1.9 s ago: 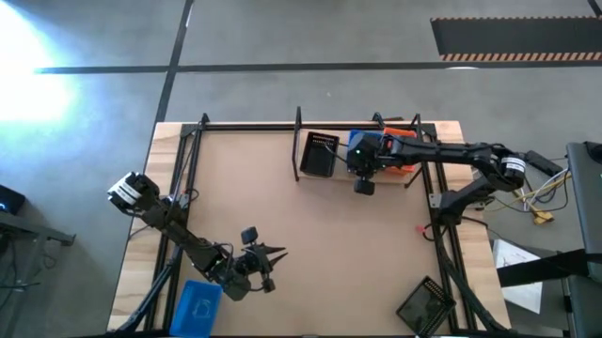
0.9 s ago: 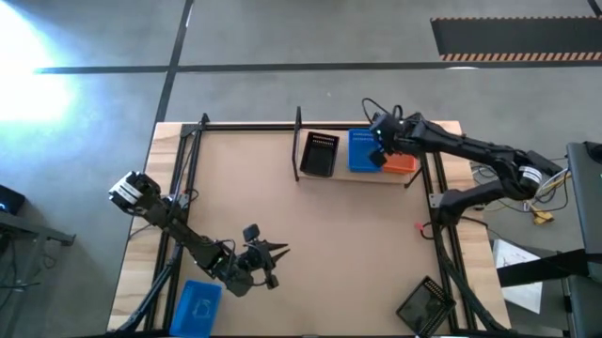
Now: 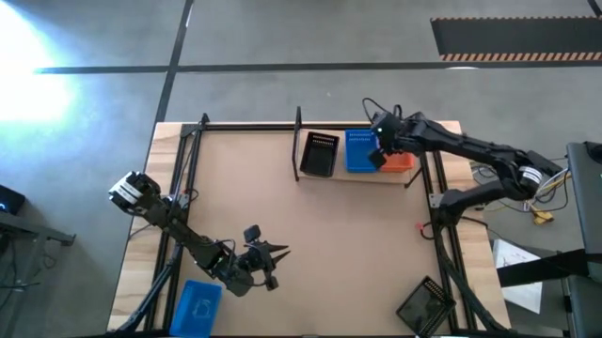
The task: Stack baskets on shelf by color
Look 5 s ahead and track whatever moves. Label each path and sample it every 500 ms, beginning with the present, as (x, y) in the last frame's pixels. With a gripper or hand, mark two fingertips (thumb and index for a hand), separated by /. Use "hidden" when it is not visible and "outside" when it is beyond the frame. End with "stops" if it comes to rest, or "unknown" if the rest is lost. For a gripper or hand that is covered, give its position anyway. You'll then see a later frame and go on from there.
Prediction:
black plastic basket: (425, 307) (425, 307) (425, 307) (425, 307) (425, 307) (425, 307) (425, 307) (425, 307) (425, 307) (425, 307) (401, 292)
robot's left gripper: (289, 248)/(290, 251) (309, 227)/(310, 230) (330, 170)/(330, 170) (335, 156)/(335, 156) (331, 154)/(331, 155) (332, 155)/(332, 155) (336, 150)/(336, 150) (324, 221)/(324, 221) (307, 247)/(307, 247) stops
robot's right gripper: (384, 141)/(384, 141) (362, 186)/(362, 186) (363, 228)/(363, 228) (351, 246)/(351, 245) (351, 259)/(351, 259) (351, 259)/(351, 259) (351, 260)/(351, 260) (348, 290)/(348, 290) (382, 305)/(385, 298) (405, 330)/(413, 319) (406, 325)/(410, 319)

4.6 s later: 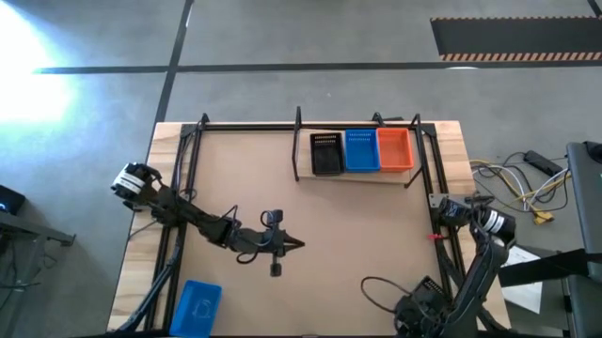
black plastic basket: (425, 307) (395, 288) (365, 269) (333, 237) (325, 148) stops
hand on the left: outside outside outside outside outside outside outside outside outside (50, 23)/(43, 29) (14, 131)/(9, 137)
hand on the right: outside outside outside outside outside outside outside outside outside (69, 10)/(70, 32) (38, 119)/(49, 142)
robot's left gripper: (305, 243)/(305, 243) (306, 242)/(306, 242) (303, 234)/(303, 234) (286, 236)/(286, 236) stops
robot's right gripper: (404, 330)/(412, 319) (406, 322)/(409, 318) (386, 324)/(386, 323) (337, 267)/(337, 267) (324, 176)/(324, 176) (324, 166)/(324, 166) (325, 167)/(325, 164) (326, 165)/(326, 162) (329, 161)/(329, 161) (329, 165)/(329, 159) (325, 172)/(326, 166)

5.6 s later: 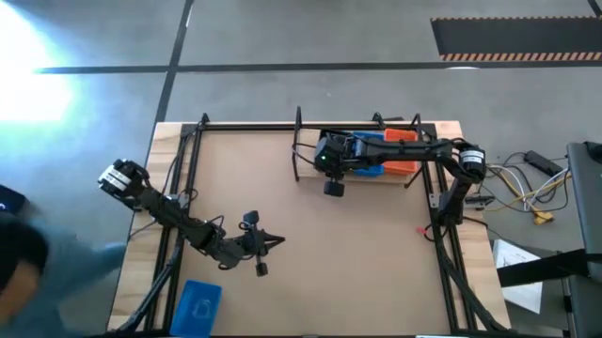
blue plastic basket: (197, 310) (197, 310) (197, 310) (197, 310) (197, 310) (197, 310) (197, 310) (197, 310) (197, 310) (196, 312) (251, 285)
robot's left gripper: (285, 240)/(285, 240) (286, 240)/(286, 240) (286, 240)/(286, 240) (286, 240)/(286, 240) (286, 240)/(286, 240) (286, 240)/(286, 240) (272, 260)/(272, 260) (209, 283)/(209, 283) (203, 274)/(200, 287) (210, 284)/(208, 290) (251, 271)/(251, 271)
robot's right gripper: (327, 168)/(327, 167) (326, 165)/(327, 162) (370, 138)/(374, 135) (391, 142)/(391, 142) (383, 143)/(383, 143) (375, 144)/(375, 144) (341, 222)/(341, 222) (345, 250)/(345, 250) (345, 250)/(345, 250) (347, 253)/(347, 253) (366, 277)/(366, 277)

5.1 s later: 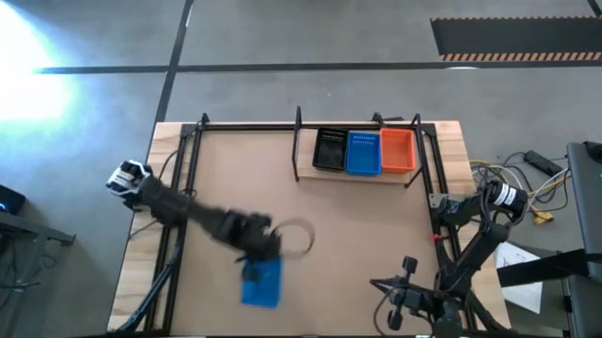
blue plastic basket: (262, 280) (319, 240) (330, 242) (329, 241) (329, 238) (329, 242) (353, 251) (378, 197) (370, 152) (366, 149) (364, 150)
robot's left gripper: (266, 257)/(266, 257) (319, 218)/(319, 218) (334, 218)/(334, 221) (300, 202)/(301, 212) (278, 230)/(279, 239) (286, 240)/(286, 249) (310, 261)/(309, 271) (323, 268)/(322, 279) stops
robot's right gripper: (370, 280)/(370, 280) (366, 281)/(366, 281) (342, 287)/(344, 279) (330, 273)/(332, 262) (328, 262)/(329, 255) (330, 265)/(330, 264) (352, 276)/(352, 275) (374, 228)/(374, 228) (366, 162)/(366, 162) (367, 164)/(367, 163) (362, 157)/(366, 150)

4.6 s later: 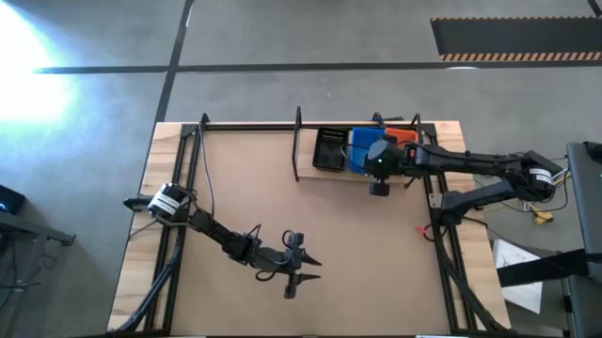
robot's left gripper: (322, 266)/(321, 276) (323, 266)/(322, 276) (323, 267)/(322, 277) (323, 269)/(321, 279) (322, 269)/(321, 279) (322, 269)/(321, 279) (322, 269)/(321, 279) (304, 250)/(304, 260) (276, 215)/(277, 224) (248, 194)/(248, 194) (238, 193)/(238, 194)
robot's right gripper: (367, 164)/(368, 162) (359, 154)/(363, 147) (355, 147)/(355, 147) (345, 146)/(346, 145) (390, 143)/(390, 143) (386, 146)/(386, 146) (378, 142)/(378, 142) (366, 189)/(366, 189) (375, 229)/(375, 229) (377, 221)/(377, 221) (383, 219)/(383, 219)

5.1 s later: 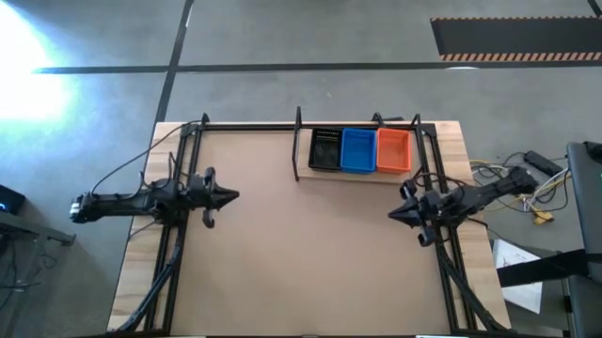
robot's right gripper: (385, 218)/(385, 218) (382, 205)/(382, 205) (379, 197)/(379, 197) (379, 188)/(379, 188) stops

